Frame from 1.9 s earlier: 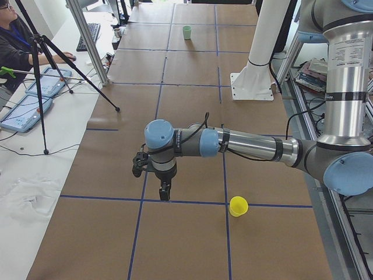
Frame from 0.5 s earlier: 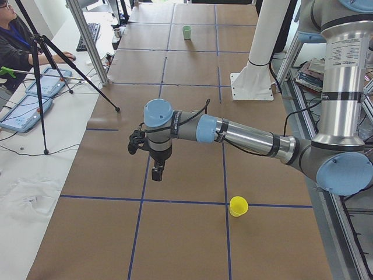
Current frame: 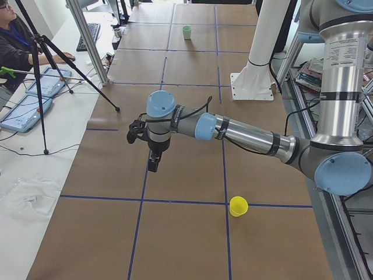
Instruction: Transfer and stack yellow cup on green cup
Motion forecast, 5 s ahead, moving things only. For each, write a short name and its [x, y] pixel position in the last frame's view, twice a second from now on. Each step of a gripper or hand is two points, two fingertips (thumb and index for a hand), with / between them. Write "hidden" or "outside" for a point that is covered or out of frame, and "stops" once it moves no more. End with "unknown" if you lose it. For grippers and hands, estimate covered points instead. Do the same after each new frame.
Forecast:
robot's left gripper: [155, 170]/[161, 152] [158, 166]/[160, 148] [177, 164]/[173, 148] [188, 169]/[179, 155] [199, 185]/[185, 172] [206, 190]/[190, 180] [220, 194]/[201, 186] [236, 192]/[215, 188] [241, 190]/[222, 187] [243, 192]/[224, 190] [244, 198]/[225, 195]

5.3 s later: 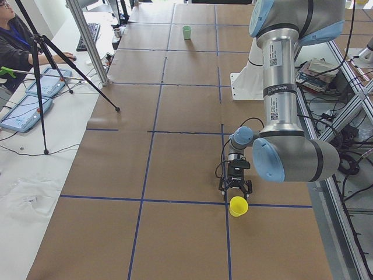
yellow cup: [238, 206] [238, 207] [238, 207] [237, 209] [239, 208] [221, 208] [201, 208] [176, 199] [149, 183] [125, 164] [129, 129]
robot's left gripper: [244, 203]/[225, 201] [244, 210]/[225, 208] [244, 215]/[225, 213] [242, 219]/[228, 217] [245, 218]/[230, 216] [234, 220]/[219, 217] [208, 221]/[192, 215] [181, 219]/[167, 212] [150, 211]/[138, 201] [123, 176]/[115, 164] [110, 132]/[107, 121]

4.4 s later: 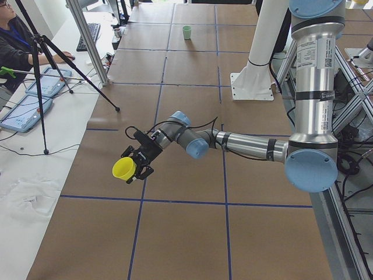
yellow cup: [125, 169] [128, 133] [132, 97] [138, 70] [149, 67] [161, 63] [168, 61] [171, 61] [174, 61] stops
robot's left gripper: [126, 182]/[117, 170] [110, 136]/[105, 124] [119, 105]/[118, 95] [137, 79]/[139, 70] [152, 74]/[154, 67] [160, 71]/[161, 64] [166, 69]/[167, 63] [170, 69]/[171, 63] stops
robot's right gripper: [186, 4]/outside [186, 5]/[185, 1] [182, 5]/[181, 1] [174, 11]/[173, 6] [167, 15]/[167, 11] [167, 23]/[168, 18] [164, 31]/[166, 26] [166, 42]/[167, 36] [172, 52]/[172, 44] [172, 57]/[173, 49] [173, 59]/[174, 53]

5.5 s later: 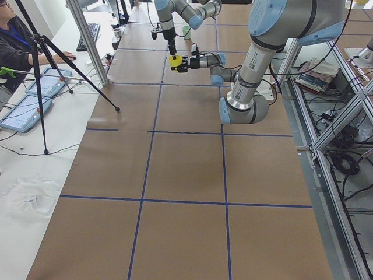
yellow cup: [175, 62] [175, 62] [175, 62] [175, 62] [175, 60] [171, 51] [170, 41] [173, 33] [176, 25] [179, 22] [182, 20]
robot's left gripper: [171, 69]/[172, 63] [171, 69]/[172, 63] [171, 69]/[172, 63] [172, 70]/[173, 62] [172, 71]/[173, 63] [172, 74]/[173, 67] [172, 71]/[174, 64] [165, 67]/[168, 60] [146, 77]/[151, 70] [140, 101]/[144, 91] [145, 112]/[148, 102]
robot's right gripper: [175, 60]/[175, 54] [176, 61]/[176, 57] [177, 60]/[177, 59] [176, 59]/[176, 59] [175, 56]/[175, 56] [172, 45]/[172, 45] [167, 36]/[167, 36] [169, 30]/[169, 30] [176, 21]/[176, 21] [180, 17]/[180, 17] [182, 15]/[182, 15]

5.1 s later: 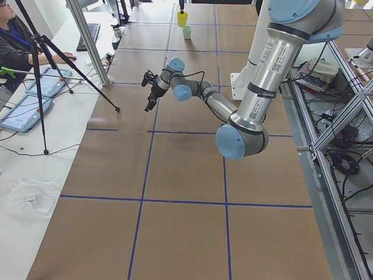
yellow cup: [182, 19] [184, 20] [186, 21] [188, 22] [187, 23] [187, 24] [187, 27] [187, 29] stops
human hand on the right: [70, 57]/[76, 57] [55, 51]/[61, 50] [41, 46]/[45, 44] [26, 42]/[29, 39] [12, 40]/[10, 40] [6, 41]/[1, 42] [6, 43]/[1, 45] [6, 45]/[1, 47] [6, 45]/[1, 48] [15, 48]/[13, 50] [36, 52]/[39, 54]
robot's left gripper: [146, 111]/[149, 101] [148, 109]/[150, 98] [149, 108]/[151, 97] [149, 107]/[151, 97] [149, 107]/[152, 96] [150, 106]/[152, 95] [150, 105]/[152, 94] [152, 105]/[155, 94] [155, 107]/[160, 98] [152, 129]/[160, 118] [157, 165]/[164, 148]
robot's right gripper: [182, 15]/[182, 15] [183, 16]/[183, 16] [184, 19]/[184, 18] [188, 18]/[188, 18] [187, 19]/[187, 19] [186, 19]/[186, 19] [186, 19]/[186, 18] [186, 19]/[184, 14] [184, 11]/[183, 6] [187, 9]/[185, 4] [189, 5]/outside

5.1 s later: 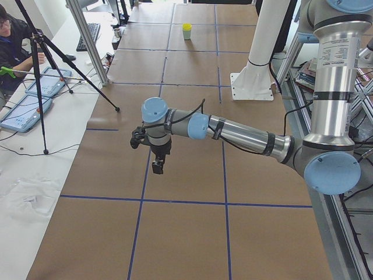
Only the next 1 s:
human hand on the right: [41, 53]/[45, 55] [31, 45]/[35, 48] [21, 37]/[26, 41]
robot's left gripper: [161, 172]/[168, 155] [176, 190]/[180, 171] [178, 193]/[182, 174]

